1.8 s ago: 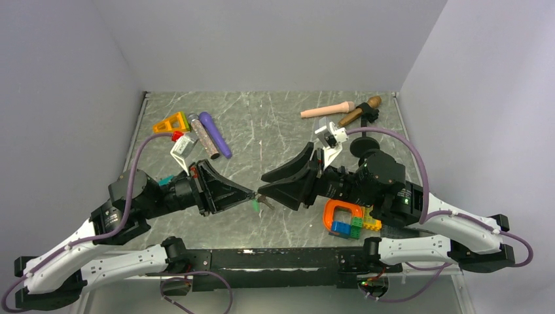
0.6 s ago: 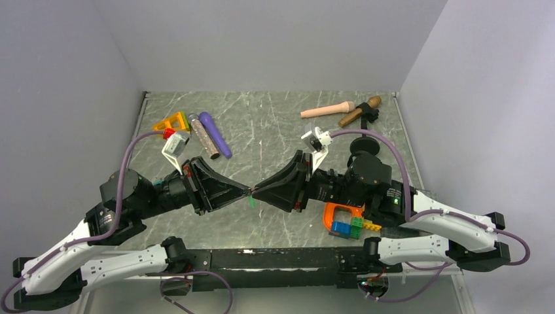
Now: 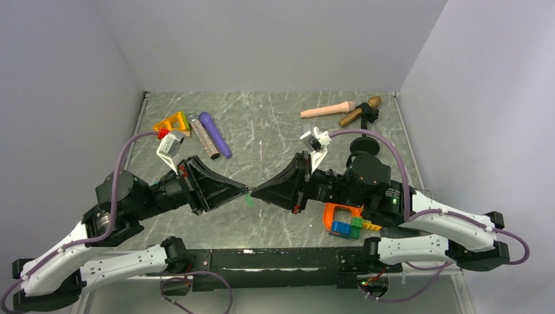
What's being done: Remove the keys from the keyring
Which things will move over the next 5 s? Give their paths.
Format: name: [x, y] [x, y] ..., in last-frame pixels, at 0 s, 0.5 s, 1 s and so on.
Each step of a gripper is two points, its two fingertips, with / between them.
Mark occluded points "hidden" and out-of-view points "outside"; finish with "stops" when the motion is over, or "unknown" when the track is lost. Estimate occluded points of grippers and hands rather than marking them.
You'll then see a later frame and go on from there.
green key tag: [249, 200] [258, 206] [262, 210] [262, 211] [264, 216] [264, 211] [261, 207] [260, 204] [261, 200] [258, 200] [251, 184]
small metal keyring with key: [249, 190] [259, 197] [264, 204] [265, 206] [264, 206] [264, 201] [262, 195] [261, 191] [259, 187] [257, 188] [258, 183]
robot's left gripper: [248, 187]/[248, 188] [237, 177]/[244, 189] [252, 187]/[257, 199] [258, 199]/[261, 207] [262, 204]/[262, 204] [262, 198]/[262, 198] [261, 193]/[261, 193] [260, 188]/[260, 188] [259, 185]/[259, 185] [255, 179]/[256, 185] [221, 170]/[228, 183]
robot's right gripper: [252, 190]/[252, 190] [264, 199]/[264, 199] [267, 204]/[267, 204] [267, 205]/[268, 204] [266, 205]/[266, 205] [266, 200]/[266, 199] [264, 194]/[264, 194] [263, 190]/[263, 190] [261, 188]/[261, 187] [258, 188]/[258, 188] [261, 184]/[261, 184]

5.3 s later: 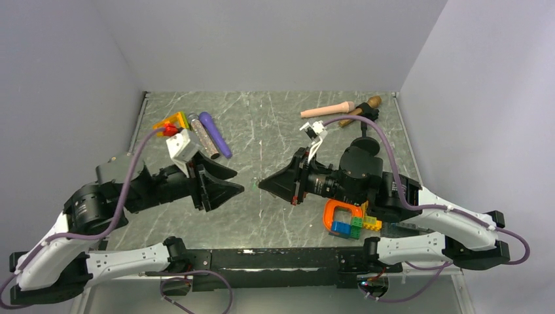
green key tag: [255, 184] [254, 194] [253, 196] [257, 200] [263, 209] [262, 211] [261, 213] [258, 215] [255, 214] [256, 213] [253, 205]
small metal keyring with key: [258, 182] [257, 187] [257, 189] [259, 191] [265, 197] [264, 200] [262, 203] [261, 204] [260, 203] [259, 204] [257, 194]
robot's left gripper: [237, 174]/[244, 187] [246, 179]/[250, 191] [253, 184]/[255, 190] [257, 189]/[257, 189] [265, 195]/[265, 195] [264, 199]/[264, 199] [261, 199]/[261, 199] [261, 199]/[261, 199] [259, 199]/[259, 199] [259, 199]/[259, 199] [257, 192]/[257, 192]
robot's right gripper: [260, 182]/[260, 182] [258, 189]/[258, 188] [258, 190]/[258, 190] [261, 191]/[261, 191] [266, 197]/[266, 197] [266, 202]/[266, 202] [265, 202]/[265, 202] [264, 203]/[264, 203] [261, 203]/[261, 203] [260, 204]/[260, 203] [259, 197]/[259, 197]

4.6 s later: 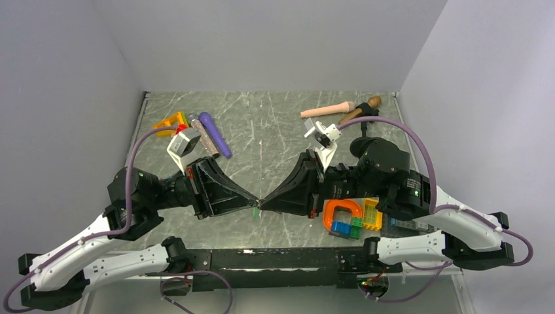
green key tag: [256, 213] [253, 203] [248, 191] [245, 184] [242, 180] [248, 180] [244, 177] [238, 172] hidden [235, 180] [238, 192]
small metal keyring with key: [259, 204] [257, 191] [252, 179] [249, 174] [246, 173] [250, 170] [255, 167] [264, 172] [274, 178] [279, 178] [280, 179]
robot's left gripper: [259, 199]/[259, 199] [256, 187]/[256, 187] [249, 174]/[249, 174] [240, 166]/[240, 166] [243, 165]/[243, 165] [249, 166]/[249, 166] [243, 165]/[243, 165] [236, 160]/[236, 160] [235, 161]/[235, 161] [231, 173]/[231, 173] [222, 176]/[232, 175]
robot's right gripper: [260, 204]/[260, 204] [258, 192]/[258, 192] [253, 180]/[253, 180] [252, 175]/[252, 175] [249, 175]/[249, 175] [250, 172]/[250, 172] [258, 166]/[258, 165] [266, 171]/[266, 171] [275, 176]/[275, 176] [280, 178]/[280, 178] [282, 178]/[282, 178]

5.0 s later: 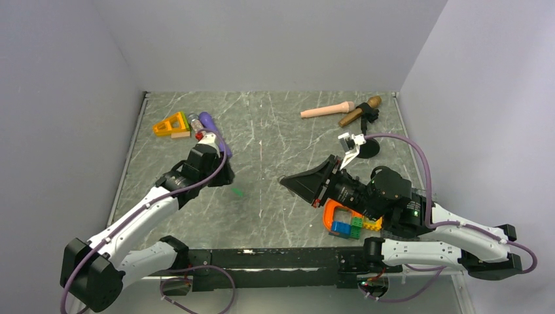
small metal keyring with key: [280, 179] [281, 179] [281, 185] [282, 189] hidden hidden hidden hidden [279, 197] stops
robot's left gripper: [221, 176]/[233, 175] [205, 167]/[230, 168] [186, 178]/[212, 180] [181, 189]/[206, 191] stops
robot's right gripper: [282, 178]/[282, 178] [282, 179]/[282, 179] [283, 184]/[283, 184] [283, 177]/[283, 177] [279, 168]/[279, 168] [270, 186]/[270, 186] [266, 187]/[273, 189] [270, 167]/[284, 169] [280, 169]/[296, 167] [304, 158]/[323, 161] [310, 177]/[329, 179]

